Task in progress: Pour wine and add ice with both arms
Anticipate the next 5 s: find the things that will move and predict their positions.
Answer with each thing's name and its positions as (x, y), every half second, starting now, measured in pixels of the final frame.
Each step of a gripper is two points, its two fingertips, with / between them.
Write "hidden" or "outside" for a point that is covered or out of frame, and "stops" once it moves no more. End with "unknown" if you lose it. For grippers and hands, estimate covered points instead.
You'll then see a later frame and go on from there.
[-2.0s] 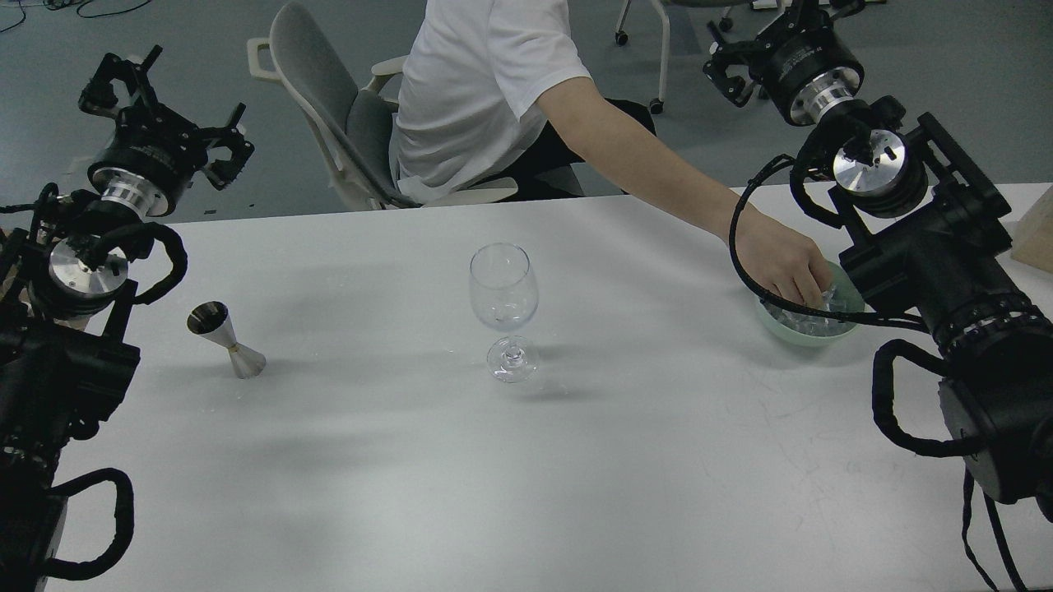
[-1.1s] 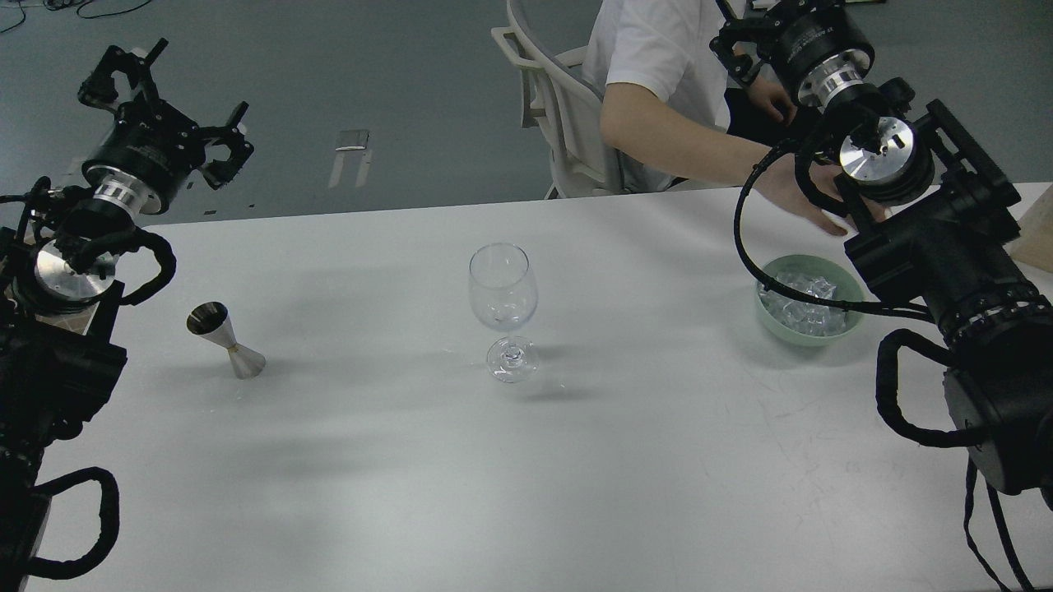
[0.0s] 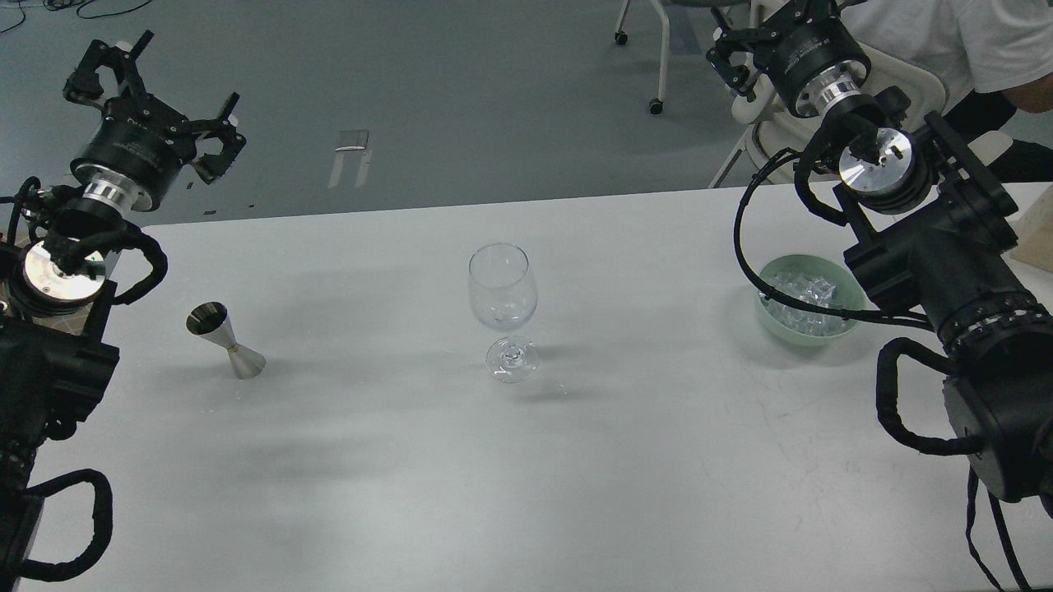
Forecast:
robot's left gripper: (149, 36)/(229, 92) (150, 36)/(231, 91) (150, 26)/(232, 85) (154, 66)/(220, 143) (186, 199)/(178, 251) (197, 235)/(180, 279) (15, 157)/(86, 225) (9, 230)/(122, 257) (72, 288)/(163, 302) (128, 331)/(193, 339) (184, 374)/(247, 382)
robot's right gripper: outside/(718, 10) outside/(720, 13) outside/(723, 12) outside/(739, 19) outside/(773, 27) outside/(789, 38) outside/(789, 42) (864, 0)/(788, 61) (863, 39)/(790, 96) (853, 44)/(782, 100) (856, 44)/(783, 100)

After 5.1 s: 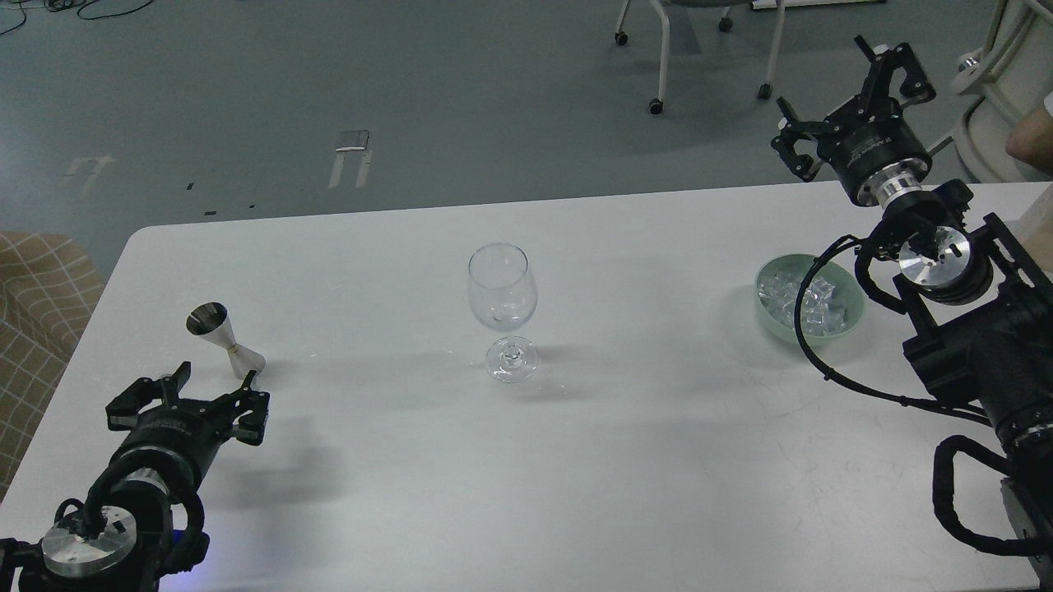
robot's left gripper: (185, 370)/(249, 378) (186, 359)/(244, 364) (201, 348)/(248, 351) (203, 350)/(249, 352) (201, 355)/(245, 358) (204, 348)/(249, 351) (201, 342)/(246, 345) (202, 338)/(247, 342) (201, 322)/(247, 325) (205, 314)/(244, 317) (212, 315)/(245, 318)
robot's right gripper: (856, 45)/(784, 100) (855, 50)/(784, 105) (857, 53)/(786, 108) (854, 56)/(784, 111) (851, 51)/(781, 107) (849, 59)/(781, 115) (846, 60)/(777, 115) stops

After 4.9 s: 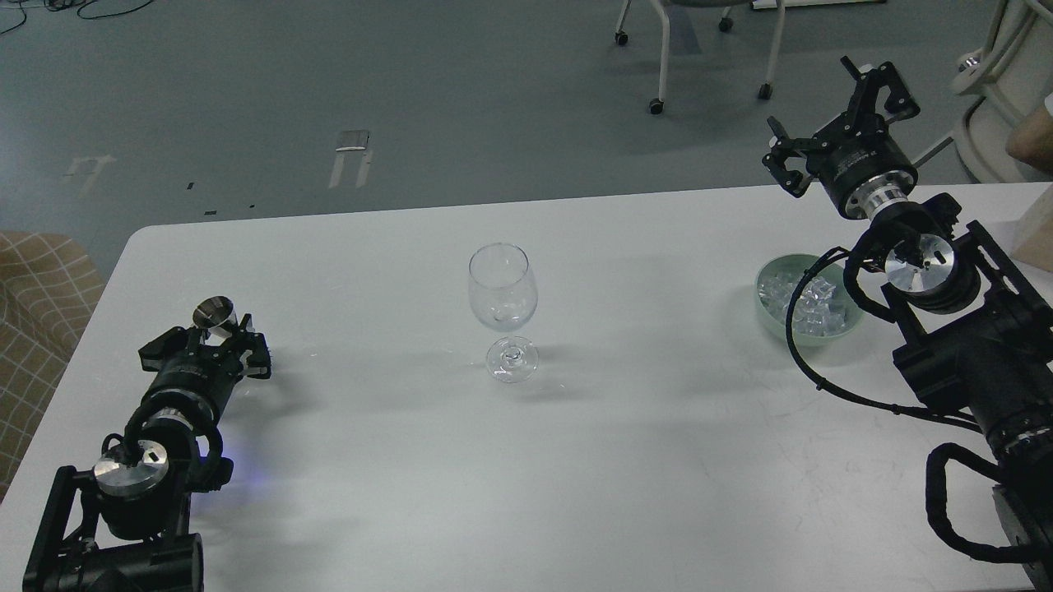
steel jigger: (225, 331) (235, 327) (231, 313) (220, 284) (233, 243) (268, 236) (287, 225) (326, 216) (360, 222) (382, 225) (405, 229)
robot's left gripper: (212, 315)/(245, 317) (226, 309)/(256, 311) (224, 302)/(251, 304) (216, 280)/(231, 282) (232, 240)/(245, 242) (270, 231)/(280, 233) (284, 220)/(294, 222) (331, 210)/(341, 214) (369, 214)/(379, 219) (396, 220)/(404, 225) (413, 223)/(421, 229)
robot's right gripper: (842, 66)/(774, 120) (840, 66)/(773, 120) (844, 66)/(776, 121) (844, 66)/(776, 120) (846, 74)/(779, 128) (845, 80)/(778, 133) (851, 85)/(783, 138) (852, 86)/(785, 139) (857, 96)/(790, 148) (866, 110)/(799, 160) (870, 110)/(802, 160)

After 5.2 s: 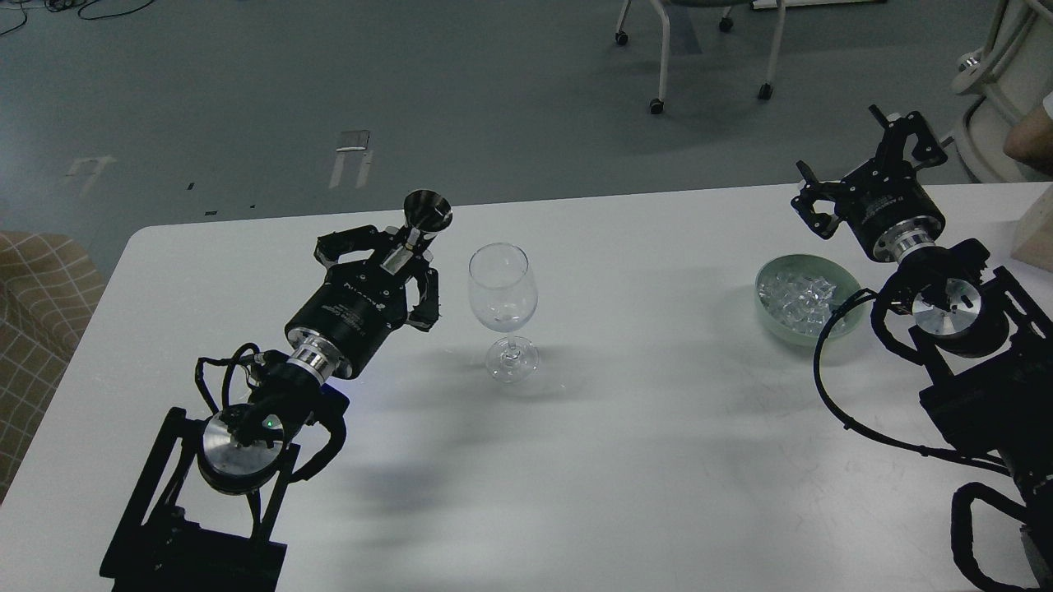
steel jigger: (413, 230) (418, 226) (427, 227) (445, 235) (459, 235) (459, 225) (451, 221) (451, 225) stops
robot's left gripper: (417, 223)/(425, 229) (422, 218)/(430, 224) (431, 216)/(439, 222) (441, 222)/(448, 229) (457, 225)/(464, 233) (465, 208)/(472, 216) (450, 202)/(457, 211) (443, 205)/(449, 213) (456, 207)/(461, 216) (442, 211)/(446, 221) (449, 211)/(452, 220)
robot's right gripper: (870, 114)/(803, 164) (875, 115)/(808, 165) (883, 118)/(816, 169) (896, 114)/(828, 165) (899, 112)/(830, 163) (900, 110)/(830, 162) (906, 109)/(835, 160) (907, 109)/(836, 160) (916, 109)/(844, 160) (921, 114)/(849, 164) (926, 111)/(852, 162)

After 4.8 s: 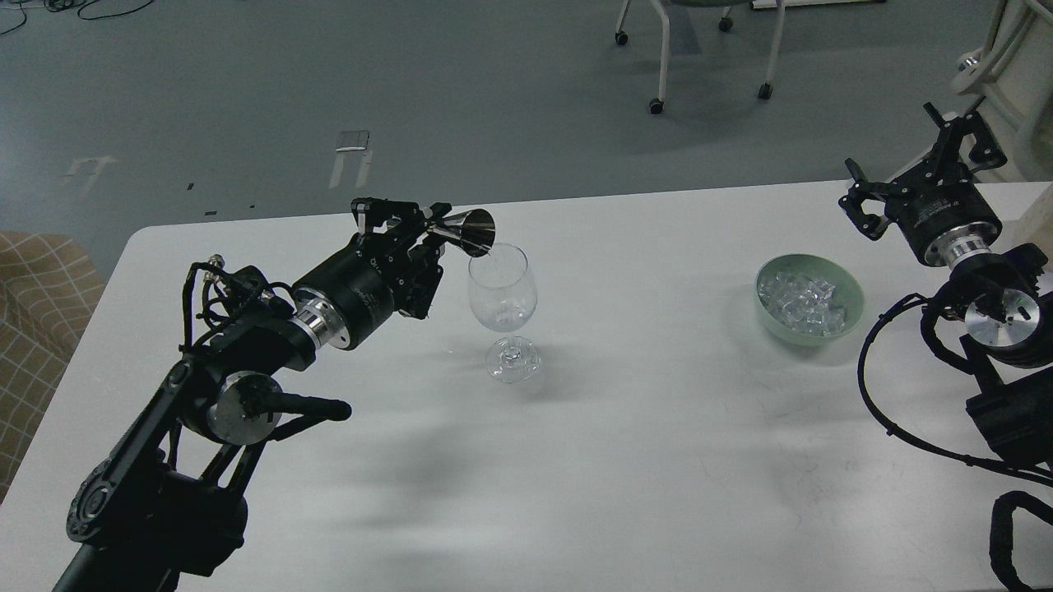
steel jigger: (451, 230) (454, 232) (454, 229) (449, 224) (447, 220) (446, 214) (407, 181) (291, 188) (279, 267) (302, 310) (304, 319)
robot's left gripper: (447, 209)/(450, 218) (449, 208)/(451, 218) (454, 217)/(454, 226) (447, 203)/(446, 211) (449, 207)/(447, 215) (448, 193)/(446, 201) (419, 142)/(419, 152) (257, 179)/(270, 189) (293, 265)/(307, 274) (296, 296)/(315, 308) (303, 300)/(324, 312)
robot's right gripper: (925, 111)/(852, 162) (928, 113)/(855, 163) (928, 117)/(855, 167) (945, 119)/(871, 169) (954, 107)/(876, 158) (953, 109)/(876, 161) (956, 105)/(878, 157) (954, 109)/(877, 161) (946, 129)/(872, 179) stops

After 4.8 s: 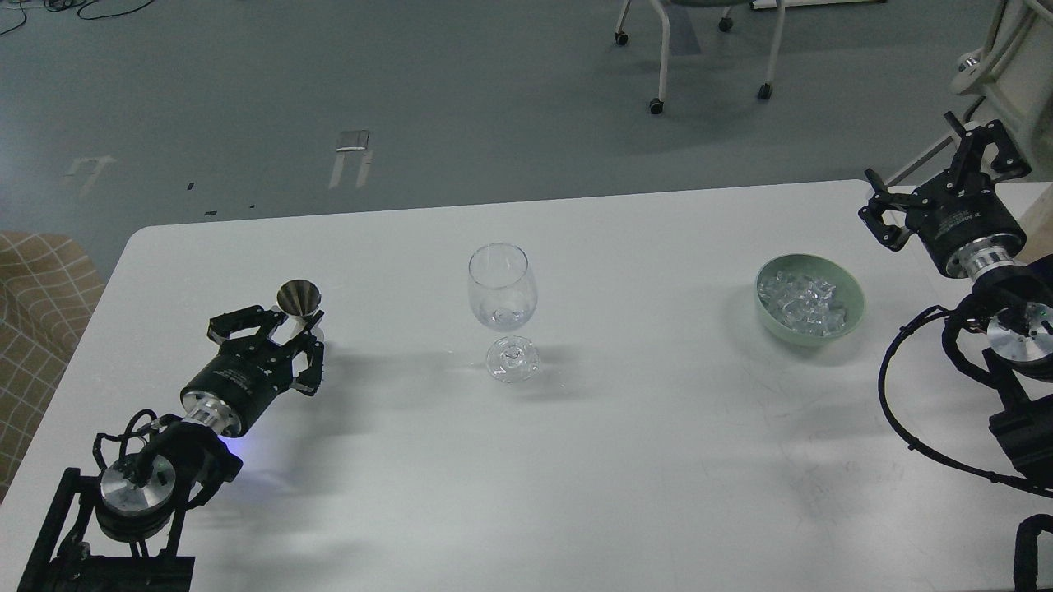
robot's left gripper: (296, 300)/(318, 313) (301, 303)/(327, 319) (284, 294)/(334, 325) (247, 245)/(309, 287) (210, 123)/(287, 182) (98, 92)/(179, 153) (166, 93)/(234, 151) (180, 84)/(251, 145) (101, 24)/(203, 77) (152, 55)/(242, 108) (150, 51)/(241, 104)
robot's right gripper: (946, 121)/(872, 172) (946, 123)/(872, 174) (941, 121)/(867, 172) (942, 120)/(868, 172) (956, 103)/(879, 158) (980, 55)/(897, 116) (891, 6)/(846, 83) (820, 55)/(864, 86) (799, 155)/(864, 146) (810, 243)/(866, 231) (801, 279)/(847, 265)

